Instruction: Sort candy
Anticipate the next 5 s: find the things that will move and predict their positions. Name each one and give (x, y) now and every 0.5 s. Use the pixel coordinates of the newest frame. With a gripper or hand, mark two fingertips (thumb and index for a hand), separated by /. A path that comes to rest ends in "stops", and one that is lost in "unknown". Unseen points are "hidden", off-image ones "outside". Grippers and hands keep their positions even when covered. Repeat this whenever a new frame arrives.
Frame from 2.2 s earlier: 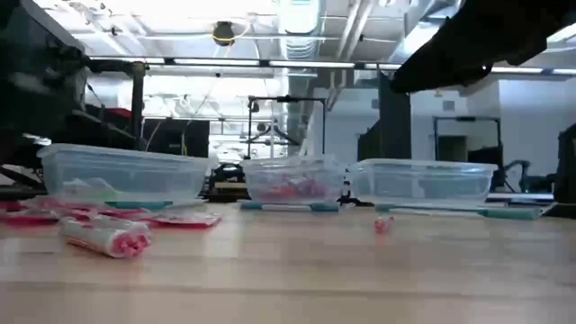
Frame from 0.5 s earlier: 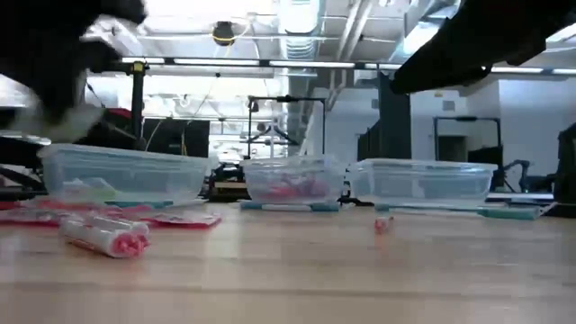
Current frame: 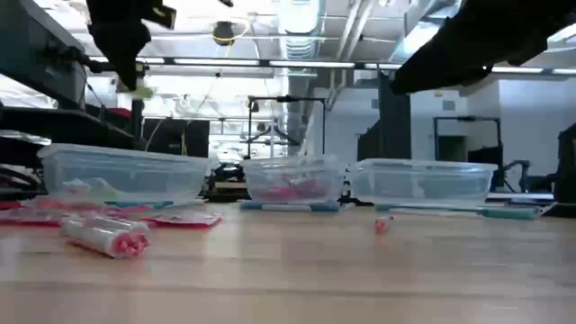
pale green candy packet: (134, 89) (99, 189) stops
light pink candy packet: (52, 204) (52, 204) (52, 204) (51, 205) (45, 207) (38, 210) (32, 210) (32, 210) (33, 197) (86, 157) (125, 158)
pink candy packet: (110, 213) (110, 213) (110, 213) (111, 213) (118, 213) (124, 213) (131, 212) (131, 212) (136, 212) stops
pink candy packet: (182, 220) (182, 220) (182, 220) (182, 220) (183, 220) (185, 220) (190, 221) (190, 221) (197, 220) stops
robot's left gripper: (135, 82)/(135, 83) (109, 101)/(112, 100) (67, 108)/(78, 110) (29, 157)/(45, 163) (32, 177)/(51, 181) (49, 205)/(61, 209) (31, 173)/(27, 172) (18, 208)/(4, 211) (16, 187)/(15, 187) (139, 81)/(139, 81) (123, 113)/(125, 120)

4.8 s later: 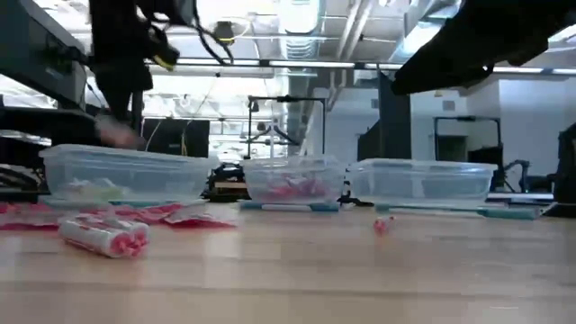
light pink candy packet: (117, 133) (137, 195) stops
pink candy packet: (136, 212) (136, 212) (136, 212) (127, 195) (122, 183) (129, 187) (135, 191) (140, 194) stops
pink candy packet: (197, 220) (197, 220) (197, 220) (194, 220) (191, 221) (191, 221) (191, 221) (195, 220) (218, 217) (203, 210) (172, 114)
robot's left gripper: (123, 110)/(124, 114) (155, 117)/(154, 114) (138, 151)/(119, 150) (117, 232)/(97, 243) (155, 128)/(155, 128) (139, 84)/(142, 85) (207, 69)/(210, 57) (219, 149)/(202, 149) (201, 212)/(180, 222) (189, 224)/(188, 224) (195, 87)/(195, 87)

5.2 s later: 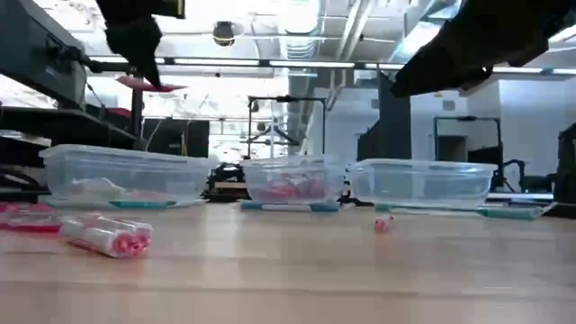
pink candy packet: (150, 85) (142, 191) stops
pink candy packet: (27, 221) (27, 221) (32, 221) (64, 221) (176, 205) (176, 121) (162, 148) (148, 176) (142, 187) stops
pink candy packet: (14, 210) (14, 210) (14, 210) (14, 210) (14, 210) (14, 210) (14, 210) (14, 210) (14, 210) (18, 209) (58, 216)
wrapped candy roll: (119, 231) (119, 231) (119, 231) (131, 235) (182, 249) stops
hand on the left: outside outside outside outside outside outside outside (275, 130)/(279, 138) (326, 125)/(331, 133) (455, 114)/(461, 124) outside
robot's left gripper: (162, 79)/(162, 79) (139, 93)/(141, 92) (71, 131)/(44, 125) (70, 208)/(38, 215) (102, 255)/(92, 261) (154, 124)/(154, 124) (149, 83)/(150, 83) (111, 95)/(119, 97) (37, 104)/(36, 105) outside/(3, 193) (62, 210)/(66, 204)

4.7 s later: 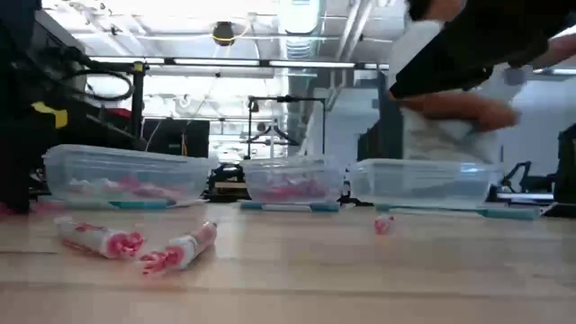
pink candy packet: (20, 209) (83, 221) (80, 221) (74, 218) (82, 209) (98, 199) (114, 188) stops
robot's left gripper: (16, 202)/(22, 208) (82, 192)/(77, 174) (127, 139)/(86, 142) (93, 254)/(54, 269) (142, 140)/(141, 141) (135, 109)/(136, 111) (118, 127)/(125, 128) (21, 110)/outside outside outside outside
robot's right gripper: (398, 83)/(393, 92) (398, 83)/(393, 92) (398, 83)/(393, 92) (398, 83)/(393, 92) (397, 83)/(392, 92) (398, 84)/(393, 93) (387, 91)/(384, 99) (376, 84)/(372, 95) (383, 93)/(378, 102) stops

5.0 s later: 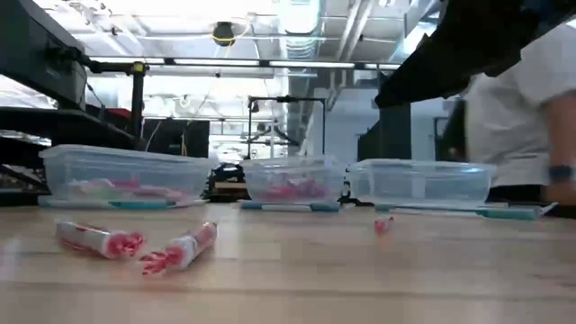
light pink candy packet: hidden (121, 102) (141, 96) (151, 185) stops
wrapped candy roll: (383, 225) (383, 225) (383, 225) (383, 225) (383, 225) (383, 225) (385, 223) (387, 220) (328, 191) (313, 186) (313, 187)
hand on the left: outside outside (236, 137)/(234, 142) (148, 101)/(142, 104) (99, 103)/(92, 106) (88, 103)/(83, 107) outside outside (77, 81)/(72, 86) (144, 81)/(147, 85) outside
hand on the right: (545, 194)/(549, 203) (345, 146)/(347, 153) (259, 110)/(259, 117) outside (59, 103)/(50, 103) (43, 100)/(35, 98) (43, 102)/(36, 100) (43, 103)/(37, 101) outside outside outside
robot's left gripper: outside (135, 95)/(135, 95) (156, 89)/(156, 90) (140, 99)/(147, 98) (142, 98)/(150, 96) stops
robot's right gripper: (383, 94)/(378, 103) (384, 95)/(379, 103) (385, 101)/(380, 109) (388, 141)/(383, 144) (397, 148)/(381, 141) (398, 180)/(375, 173) (387, 234)/(364, 223) (381, 240)/(378, 240) (362, 103)/(361, 103) (372, 115)/(373, 115) (315, 136)/(314, 136)

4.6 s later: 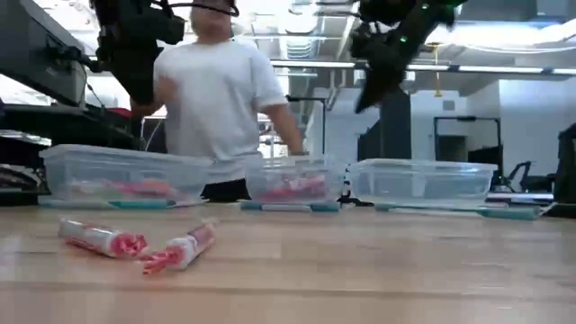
wrapped candy roll: (184, 248) (184, 248) (184, 248) (184, 248) (184, 248) (184, 248) (184, 248) (184, 248) (184, 248) (198, 240) (211, 234)
wrapped candy roll: (313, 187) (313, 187) (313, 187) (318, 189) (322, 165) (355, 130) (389, 141) (409, 182) (415, 197) stops
robot's right gripper: (353, 112)/(353, 112) (310, 144)/(309, 143) (311, 173)/(308, 170) (312, 197)/(310, 194) (310, 175)/(309, 175) (347, 130)/(347, 130) (393, 145)/(398, 149) (344, 70)/(329, 92) (258, 138)/(216, 130) (218, 272)/(173, 240) (246, 277)/(236, 271)

